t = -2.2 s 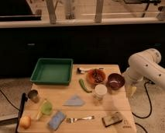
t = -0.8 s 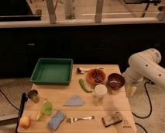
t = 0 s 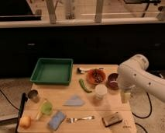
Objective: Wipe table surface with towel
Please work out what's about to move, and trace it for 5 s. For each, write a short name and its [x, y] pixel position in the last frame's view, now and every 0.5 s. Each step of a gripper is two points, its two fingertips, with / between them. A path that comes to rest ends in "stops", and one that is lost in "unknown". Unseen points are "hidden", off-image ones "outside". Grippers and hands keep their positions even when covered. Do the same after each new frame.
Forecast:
robot's right gripper: [124, 102]/[118, 83] [120, 106]/[113, 86] [114, 107]/[106, 88] [106, 109]/[98, 90] [99, 110]/[90, 92] [95, 112]/[86, 94] [94, 113]/[85, 96] [92, 115]/[83, 97] [91, 116]/[81, 99] [89, 118]/[80, 100] [88, 119]/[79, 102]

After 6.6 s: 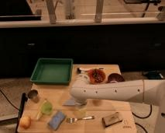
robot's right gripper: [83, 118]/[76, 100] [82, 116]/[75, 99] [81, 110]/[77, 101] [81, 105]/[80, 103] [85, 103]/[85, 101] [85, 101]/[84, 99] [87, 99]/[86, 98] [86, 98]/[85, 97] [86, 102]/[83, 94] [86, 105]/[78, 90] [83, 106]/[74, 91]

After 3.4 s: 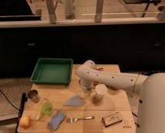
blue-gray towel: [75, 101] [75, 101] [75, 101] [75, 101] [75, 101] [74, 102] [74, 102] [73, 102] [75, 99] [74, 96] [70, 100]
robot's right gripper: [86, 98]/[86, 96] [86, 101]/[83, 95] [86, 105]/[79, 91] [83, 106]/[75, 91] [81, 107]/[73, 92] [80, 107]/[72, 94] [77, 104]/[74, 99] [76, 102]/[76, 101] [80, 100]/[79, 99] [78, 95]/[78, 94] [72, 99]/[71, 98]

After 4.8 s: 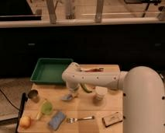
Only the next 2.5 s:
blue-gray towel: [69, 97] [71, 104] [78, 100] [73, 96] [71, 102] [77, 102]
robot's right gripper: [73, 96]/[72, 95] [75, 102]/[74, 102] [82, 99]/[81, 98] [79, 93]/[78, 93] [74, 100]/[74, 100] [82, 101]/[82, 100]

